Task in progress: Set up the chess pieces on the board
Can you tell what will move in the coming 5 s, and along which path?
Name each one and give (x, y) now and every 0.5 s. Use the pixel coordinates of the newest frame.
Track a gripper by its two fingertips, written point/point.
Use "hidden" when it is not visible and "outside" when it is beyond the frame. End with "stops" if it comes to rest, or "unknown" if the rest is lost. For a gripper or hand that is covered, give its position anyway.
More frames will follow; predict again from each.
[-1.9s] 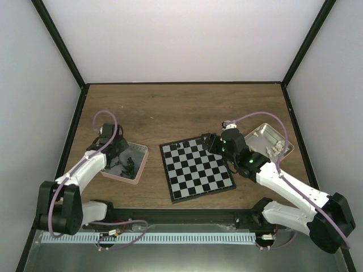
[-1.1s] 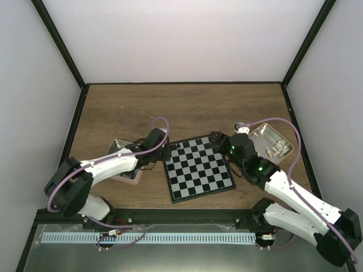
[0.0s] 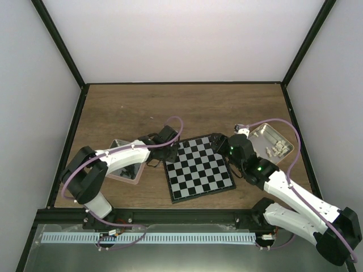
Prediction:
robot's left gripper: (168, 153)/(175, 155) (169, 154)/(172, 155) (170, 150)/(171, 150) (174, 143)/(174, 143) (173, 144)/(173, 144) (171, 145)/(173, 145) (172, 146)/(174, 146) (170, 144)/(175, 145) (137, 143)/(147, 142) (115, 161)/(124, 155) (117, 163)/(125, 156)

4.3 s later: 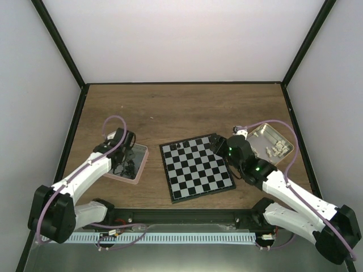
black chess piece: (124, 164) (124, 164) (124, 164) (124, 162) (126, 156) (147, 147) (174, 137) (183, 139) (187, 141) (187, 140) (194, 137)
robot's left gripper: (118, 157)/(128, 152) (116, 164)/(124, 156) (117, 162)/(124, 155) (117, 159)/(120, 156) (117, 157)/(120, 155) (135, 144)/(138, 142) (174, 138)/(176, 138) (186, 141)/(187, 142) (186, 144)/(186, 145) (186, 143)/(187, 144) (181, 132)/(187, 140)
robot's right gripper: (212, 136)/(225, 143) (211, 137)/(225, 143) (212, 136)/(225, 143) (212, 136)/(225, 143) (212, 136)/(225, 143) (196, 133)/(209, 134) (183, 139)/(188, 138) (186, 134)/(190, 134) (186, 136)/(188, 136) (186, 138)/(187, 137) (193, 131)/(194, 131)

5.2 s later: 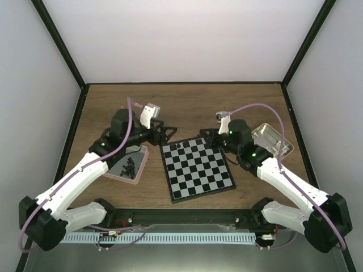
robot's left gripper: (164, 123)/(177, 129) (125, 106)/(144, 107) (103, 105)/(125, 103) (105, 107)/(126, 105) (106, 107)/(128, 105) (107, 107)/(129, 105) (108, 107)/(130, 106) (108, 108)/(130, 106) (108, 108)/(130, 106) (110, 108)/(133, 106) (111, 110)/(132, 107)
robot's right gripper: (200, 131)/(202, 131) (188, 141)/(190, 141) (159, 145)/(161, 144) (159, 145)/(161, 144) (164, 144)/(166, 143) (164, 144)/(165, 143) (164, 146)/(168, 144) (164, 145)/(167, 144) (165, 145)/(167, 144) (163, 146)/(167, 144) (164, 144)/(169, 141)

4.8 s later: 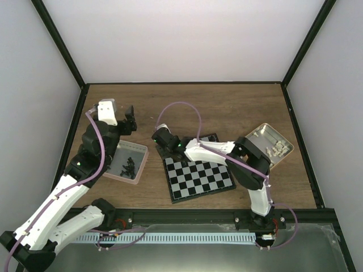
black chess piece: (130, 160) (130, 160) (130, 160) (130, 160) (131, 156) (139, 143) (150, 132) (152, 132) (154, 132) (156, 132) hidden
robot's left gripper: (111, 108)/(133, 107) (120, 138)/(134, 134) (123, 159)/(132, 155) (126, 159)/(132, 157) (127, 156)/(130, 154) (136, 140)/(139, 138) (148, 129)/(149, 127) (150, 130)/(151, 128) (150, 132)/(152, 128) (137, 125)/(146, 120) (123, 121)/(137, 119)
robot's right gripper: (163, 145)/(167, 143) (169, 134)/(176, 132) (175, 136)/(182, 135) (175, 139)/(182, 137) (173, 139)/(179, 138) (158, 142)/(167, 140) (152, 135)/(159, 134) (151, 134)/(155, 134) (153, 132)/(154, 132) (175, 127)/(176, 127) (197, 137)/(199, 137)

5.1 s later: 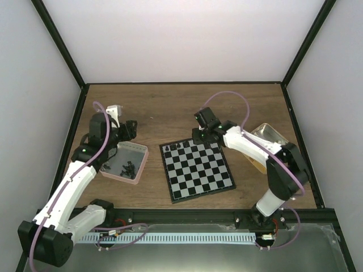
robot's left gripper: (123, 124)/(136, 122) (119, 123)/(133, 121) (119, 124)/(133, 122) (119, 124)/(133, 122) (119, 124)/(133, 122) (119, 124)/(133, 122) (119, 124)/(133, 122) (117, 125)/(132, 122) (117, 152)/(131, 144) (125, 165)/(132, 161) (125, 162)/(131, 160)
robot's right gripper: (196, 137)/(198, 137) (197, 139)/(198, 139) (197, 139)/(199, 139) (198, 140)/(200, 140) (197, 141)/(202, 140) (198, 140)/(200, 140) (198, 139)/(201, 138) (194, 129)/(202, 129) (197, 130)/(205, 130) stops

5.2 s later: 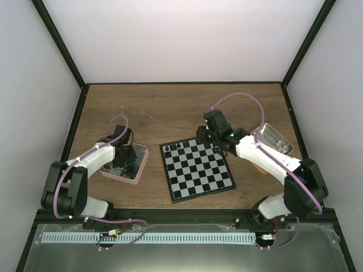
black chess piece: (130, 164) (134, 156) (138, 147) (143, 144) (149, 145) (151, 145) (152, 146) hidden hidden (211, 178) (211, 178)
robot's left gripper: (127, 161)/(132, 159) (128, 159)/(131, 158) (130, 143)/(133, 141) (146, 145)/(147, 142) (149, 146)/(149, 143) (150, 144)/(150, 141) (150, 146)/(150, 141) (138, 137)/(145, 129) (128, 132)/(139, 128) (122, 134)/(134, 131) (122, 133)/(134, 130)
robot's right gripper: (197, 132)/(206, 133) (195, 133)/(204, 133) (180, 138)/(189, 138) (147, 149)/(153, 148) (148, 145)/(153, 144) (149, 146)/(153, 146) (152, 148)/(153, 148) (188, 143)/(190, 143) (210, 169)/(211, 169) (210, 177)/(215, 176) (210, 176)/(212, 176)

